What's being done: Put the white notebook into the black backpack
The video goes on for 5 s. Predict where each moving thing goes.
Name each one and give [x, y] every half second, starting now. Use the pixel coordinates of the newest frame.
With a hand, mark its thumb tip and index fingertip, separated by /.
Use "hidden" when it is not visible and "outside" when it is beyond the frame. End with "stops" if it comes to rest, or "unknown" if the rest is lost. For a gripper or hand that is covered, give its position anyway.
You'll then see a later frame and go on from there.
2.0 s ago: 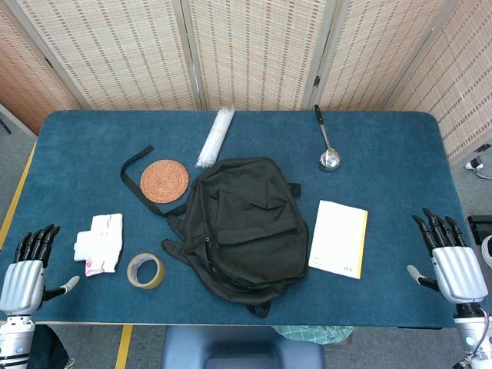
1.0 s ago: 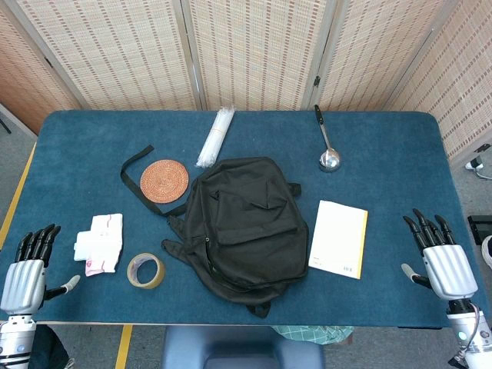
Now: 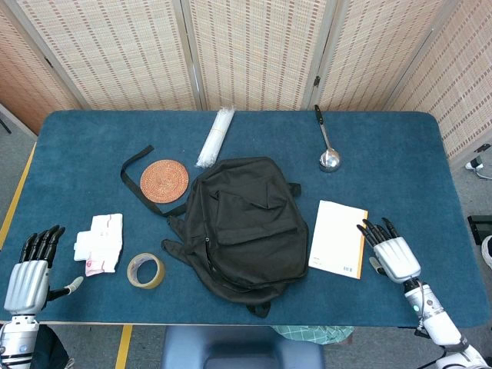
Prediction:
white notebook: [338, 239] [338, 239] [337, 237] [331, 232] [322, 226] [318, 223] [318, 223] [319, 223] [326, 222] [346, 204] [337, 184]
left robot hand: [82, 278]/[65, 228] [81, 278]/[64, 228] [81, 279]/[63, 229] [81, 279]/[63, 229] [80, 278]/[61, 228] [80, 278]/[61, 228] [81, 278]/[62, 228] [82, 278]/[65, 228] [90, 264]/[82, 218] [129, 252]/[138, 208] [173, 270]/[194, 232]
right robot hand: [371, 258]/[357, 225] [363, 261]/[349, 229] [359, 259]/[344, 229] [350, 255]/[334, 224] [335, 251]/[315, 221] [329, 247]/[308, 217] [329, 246]/[315, 228] [331, 246]/[323, 237] [339, 246]/[334, 241] [361, 234]/[359, 228] [356, 220]/[352, 213]

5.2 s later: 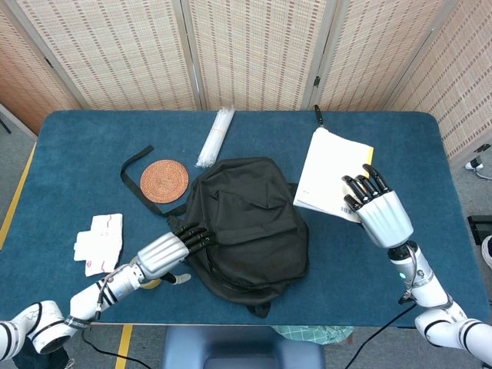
white notebook: [334, 176] [332, 176] [334, 178] [335, 180] [334, 181] [328, 190] [304, 230] [279, 273] [265, 280] [256, 263] [248, 245]
left robot hand: [190, 277]/[216, 242] [222, 287]/[251, 256] [238, 288]/[264, 259] [239, 280]/[256, 253] [240, 269]/[250, 247] [241, 254]/[248, 234] [234, 219]/[238, 199] [231, 202]/[233, 183] [231, 199]/[232, 180] stops
right robot hand: [354, 214]/[350, 207] [352, 213]/[347, 205] [354, 214]/[349, 206] [354, 216]/[350, 208] [355, 218]/[351, 211] [355, 229]/[350, 221] [343, 268]/[332, 258] [317, 297]/[305, 289] [294, 295]/[282, 288] [276, 278]/[266, 271] [262, 261]/[254, 253]

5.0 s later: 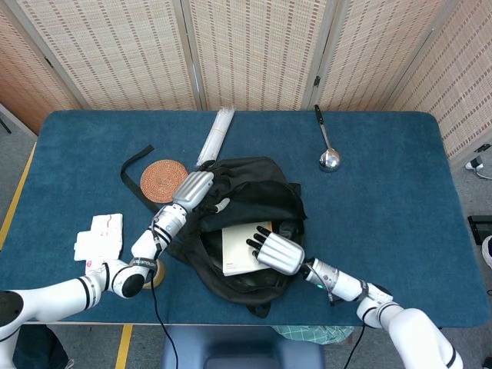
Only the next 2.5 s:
left robot hand: [229, 199]/[231, 179] [227, 200]/[228, 180] [226, 201]/[228, 182] [225, 211]/[230, 186] [211, 222]/[219, 188] [162, 212]/[165, 178]
right robot hand: [262, 261]/[254, 253] [253, 255]/[237, 236] [256, 256]/[233, 231] [284, 258]/[262, 235] [325, 256]/[307, 231] [357, 241]/[341, 207]

